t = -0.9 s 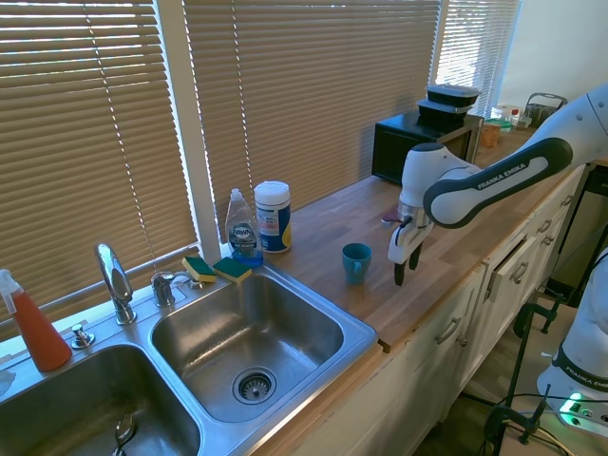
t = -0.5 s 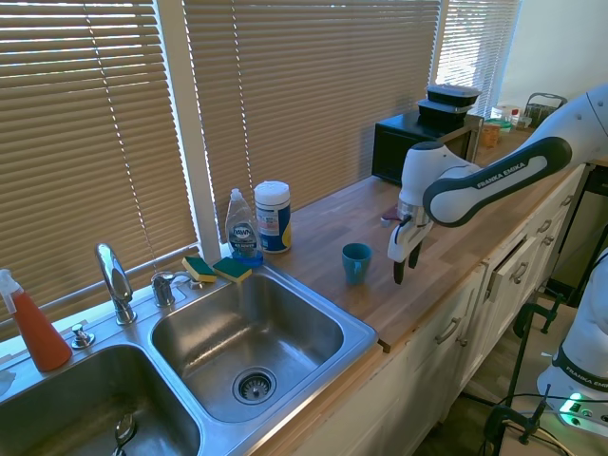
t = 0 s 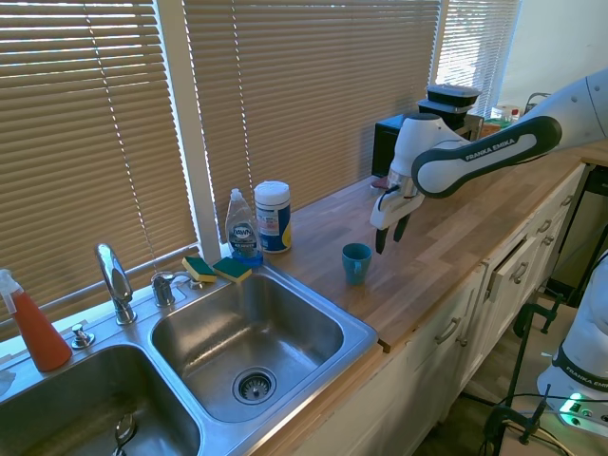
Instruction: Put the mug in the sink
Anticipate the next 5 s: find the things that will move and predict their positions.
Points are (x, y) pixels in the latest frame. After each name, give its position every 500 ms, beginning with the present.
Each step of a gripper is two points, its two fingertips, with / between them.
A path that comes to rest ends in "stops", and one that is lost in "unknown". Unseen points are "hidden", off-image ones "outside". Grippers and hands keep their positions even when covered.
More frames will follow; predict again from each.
teal mug: (356, 263) (356, 263) (356, 263) (356, 263) (356, 263) (352, 260) (330, 254) (301, 259) (255, 291) (235, 332) (237, 352)
gripper: (397, 240)/(381, 251) (378, 241)/(359, 251) (370, 256)/(351, 266) (368, 260)/(351, 268) (365, 262)/(355, 266) (362, 260)/(360, 261) (347, 251)/(347, 251) (315, 254)/(315, 254) (260, 288)/(260, 288) (243, 332)/(243, 333) (249, 351)/(249, 351)

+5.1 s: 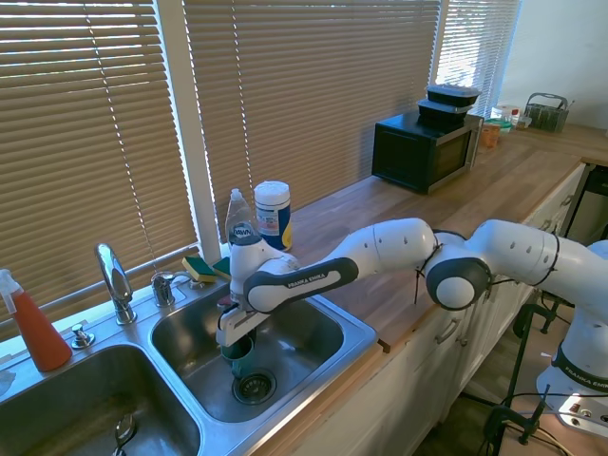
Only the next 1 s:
gripper: (250, 353)/(249, 353) (249, 350)/(249, 350) (252, 335)/(245, 339)

